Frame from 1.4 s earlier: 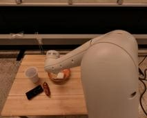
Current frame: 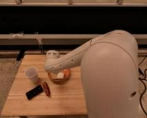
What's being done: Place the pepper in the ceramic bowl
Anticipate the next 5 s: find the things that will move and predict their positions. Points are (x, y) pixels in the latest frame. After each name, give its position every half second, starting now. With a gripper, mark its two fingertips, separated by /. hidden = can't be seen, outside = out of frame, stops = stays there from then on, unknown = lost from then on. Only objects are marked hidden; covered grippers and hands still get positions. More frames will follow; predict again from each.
dark red pepper: (47, 89) (47, 89) (47, 89) (47, 89) (47, 89) (47, 89) (47, 89) (48, 90) (49, 87) (52, 81) (57, 71)
robot's right gripper: (55, 78)/(60, 64) (55, 78)/(60, 64) (54, 79)/(59, 64) (44, 88)/(49, 72) (38, 99)/(43, 81) (40, 98)/(45, 82) (42, 97)/(47, 82) (43, 93)/(46, 86) (46, 89)/(46, 88) (46, 82)/(47, 81) (52, 71)/(54, 67)

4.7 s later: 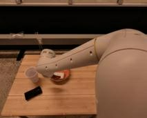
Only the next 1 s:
dark red pepper: (54, 77) (59, 67) (59, 68)
robot's right gripper: (48, 77)/(49, 76) (53, 70)/(56, 62) (52, 73)/(58, 60)

